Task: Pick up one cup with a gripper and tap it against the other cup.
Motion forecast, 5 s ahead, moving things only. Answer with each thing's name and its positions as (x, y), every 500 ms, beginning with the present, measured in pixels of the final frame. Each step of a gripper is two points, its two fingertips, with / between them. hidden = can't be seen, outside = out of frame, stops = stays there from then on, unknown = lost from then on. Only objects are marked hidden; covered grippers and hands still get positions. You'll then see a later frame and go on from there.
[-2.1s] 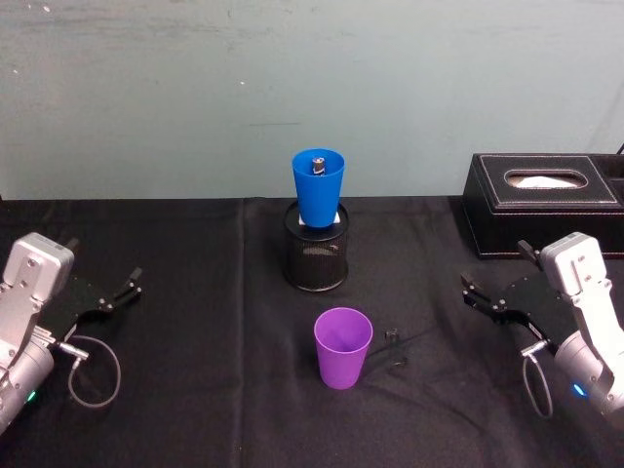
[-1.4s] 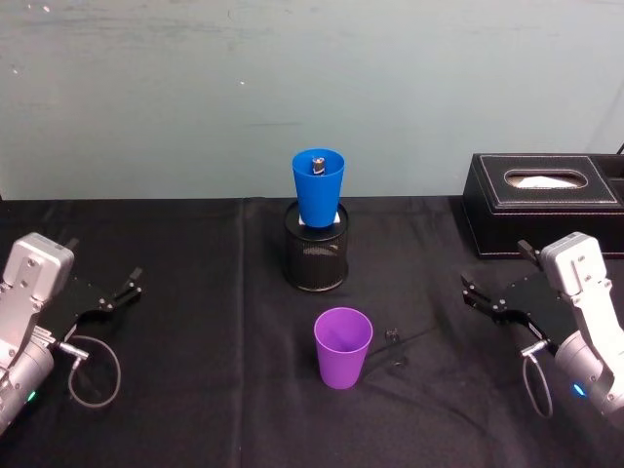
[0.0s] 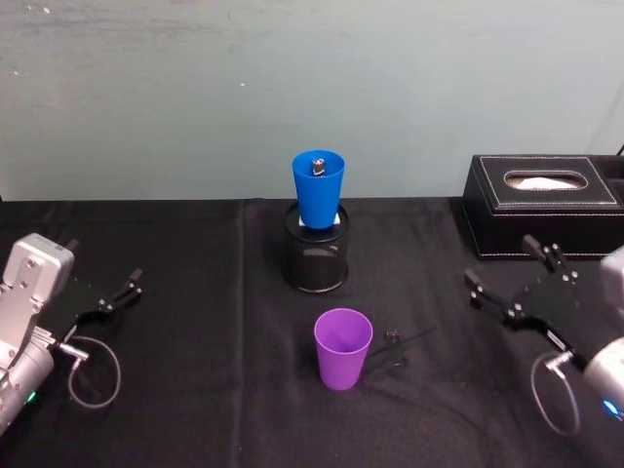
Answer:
purple plastic cup: (342, 347) (342, 347) (342, 347) (342, 347) (342, 347) (342, 347) (342, 347) (342, 347) (340, 339) (334, 301) (326, 251)
robot's right gripper: (469, 276)/(524, 242) (454, 374)/(490, 324) (385, 397)/(413, 339) (354, 387)/(382, 334) (340, 376)/(369, 326) (328, 362)/(358, 314) (323, 360)/(352, 314) (325, 355)/(349, 317) (326, 352)/(348, 318) (315, 307)/(337, 270) (309, 248)/(332, 212)

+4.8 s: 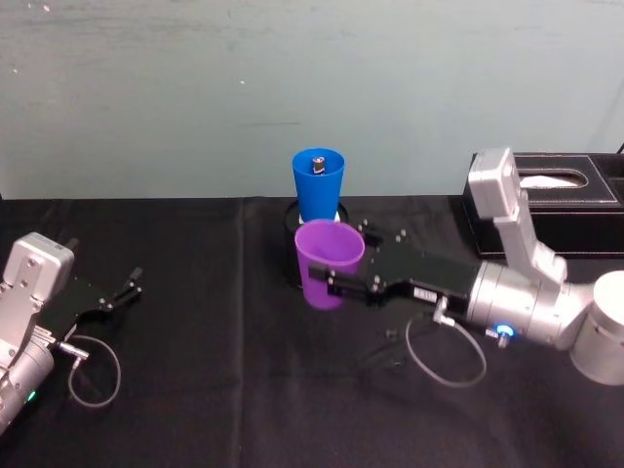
purple plastic cup: (329, 262) (323, 235) (320, 238) (321, 237) (321, 237) (321, 237) (321, 237) (321, 237) (321, 237) (320, 234) (316, 229)
robot's right gripper: (311, 267)/(334, 231) (305, 239)/(328, 203) (302, 242)/(324, 205) (303, 241)/(325, 204) (303, 241)/(325, 204) (304, 241)/(325, 204) (304, 241)/(325, 204) (304, 241)/(325, 204) (304, 241)/(325, 204) (304, 241)/(325, 204) (299, 231)/(321, 199)

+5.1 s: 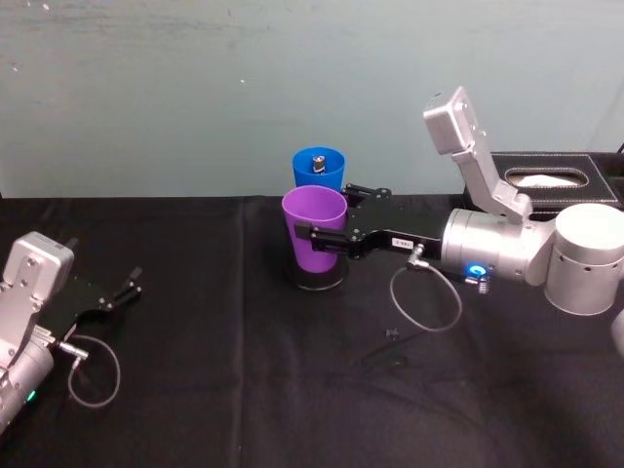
purple plastic cup: (315, 227) (317, 213) (320, 201) (321, 196) stops
robot's right gripper: (297, 228)/(320, 197) (299, 211)/(324, 185) (302, 199)/(328, 174) (301, 194)/(327, 170) (304, 188)/(330, 165) stops

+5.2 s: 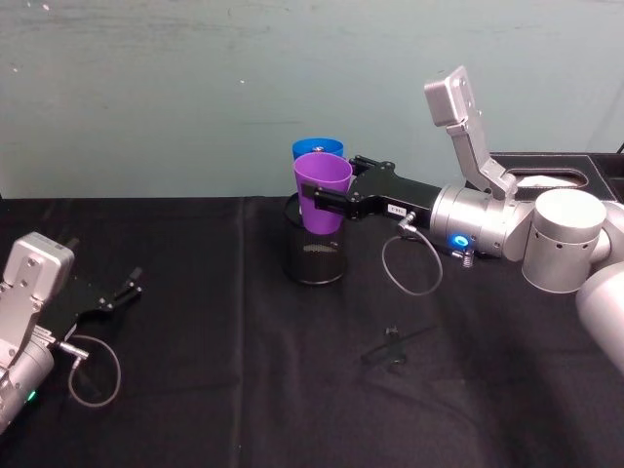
purple plastic cup: (323, 192) (323, 192) (317, 198) (312, 204) (320, 238) (333, 288) (334, 307) (335, 322) (336, 337) stops
robot's right gripper: (304, 188)/(330, 165) (304, 188)/(330, 165) (304, 188)/(330, 165) (295, 198)/(320, 174) (303, 238)/(328, 209) (315, 291)/(340, 258) (318, 326)/(343, 293) (315, 342)/(339, 309) (319, 342)/(343, 309) (317, 344)/(344, 307) (315, 348)/(348, 304)

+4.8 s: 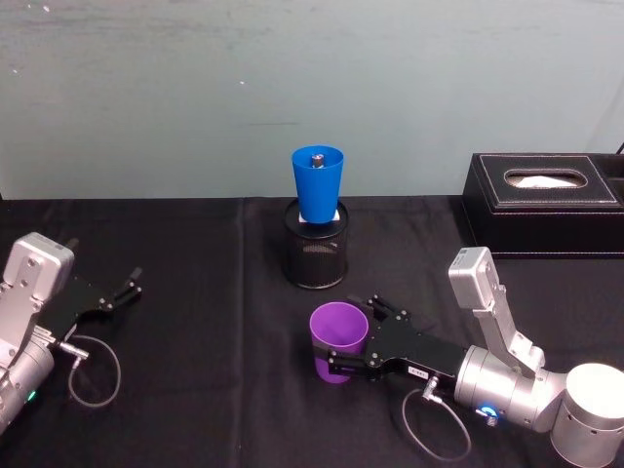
robot's right gripper: (315, 348)/(348, 304) (314, 340)/(347, 292) (375, 275)/(422, 244) (400, 281)/(451, 258) (394, 288)/(444, 263) stops

